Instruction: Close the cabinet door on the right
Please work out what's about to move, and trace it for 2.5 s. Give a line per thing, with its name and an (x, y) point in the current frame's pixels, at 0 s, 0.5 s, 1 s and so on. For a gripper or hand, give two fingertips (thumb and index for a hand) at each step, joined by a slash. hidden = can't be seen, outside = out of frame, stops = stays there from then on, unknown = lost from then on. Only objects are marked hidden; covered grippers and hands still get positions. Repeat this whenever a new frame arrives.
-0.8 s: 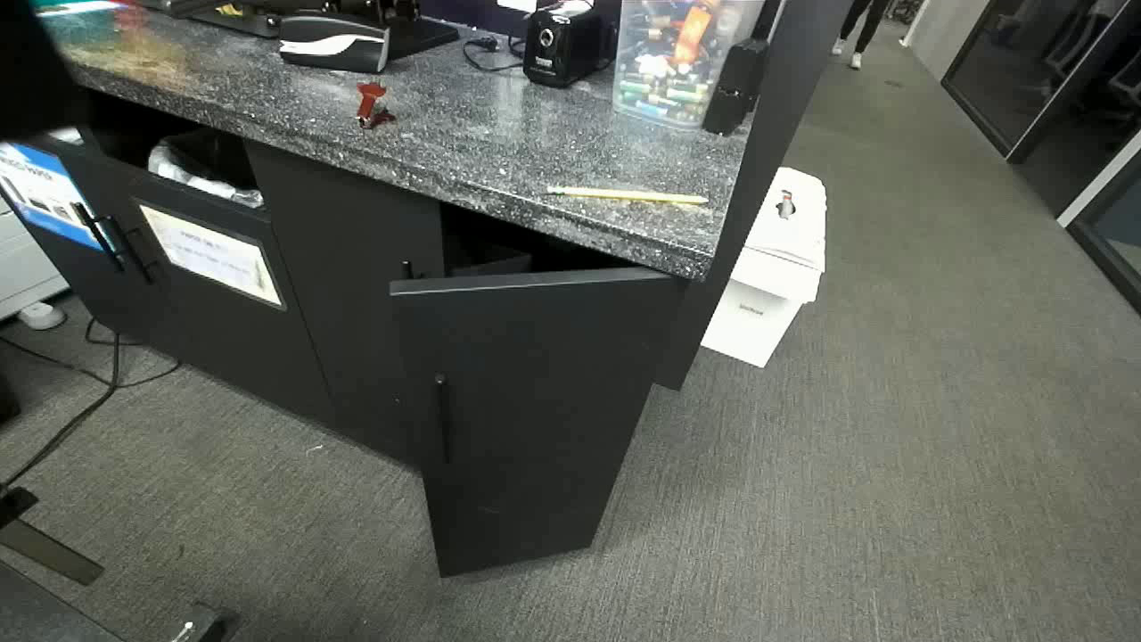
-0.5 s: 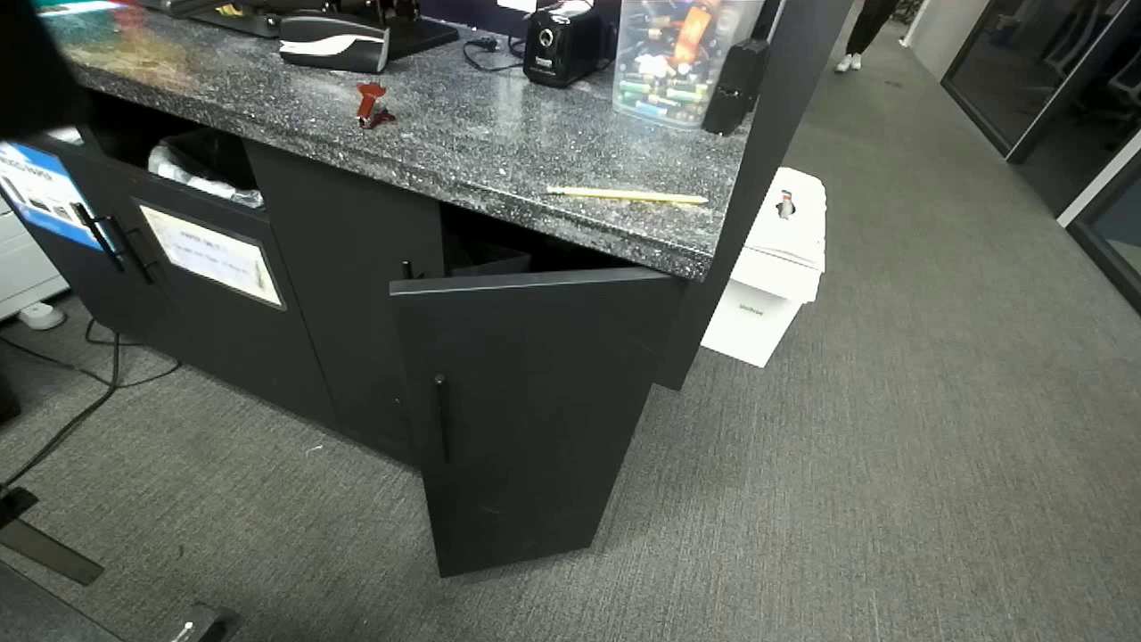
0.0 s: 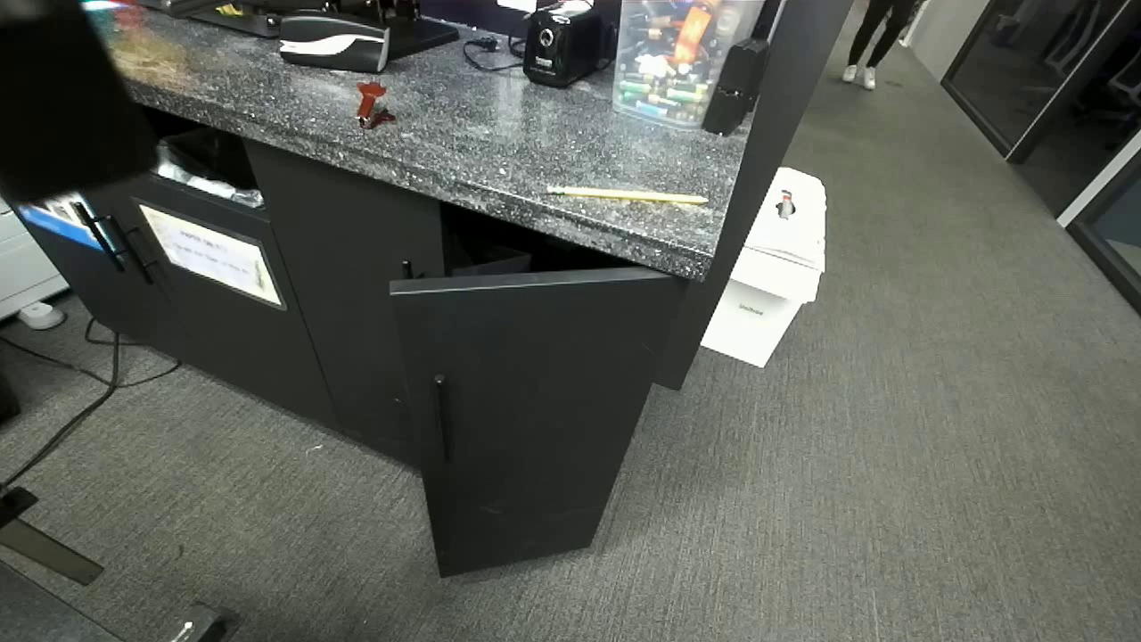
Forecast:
hand on the left: outside outside (915, 7)/(909, 9) (920, 19)/(914, 22) (975, 48)/(968, 52) (1024, 83)/(1015, 92)
hand on the right: outside outside outside (1045, 34)/(1045, 39) (1061, 61)/(1063, 66) outside
gripper: (87, 170)/outside (459, 355)/(313, 311) (528, 448)/(420, 429) (483, 493)/(397, 472) (477, 439)/(414, 425) (454, 424)/(433, 419)

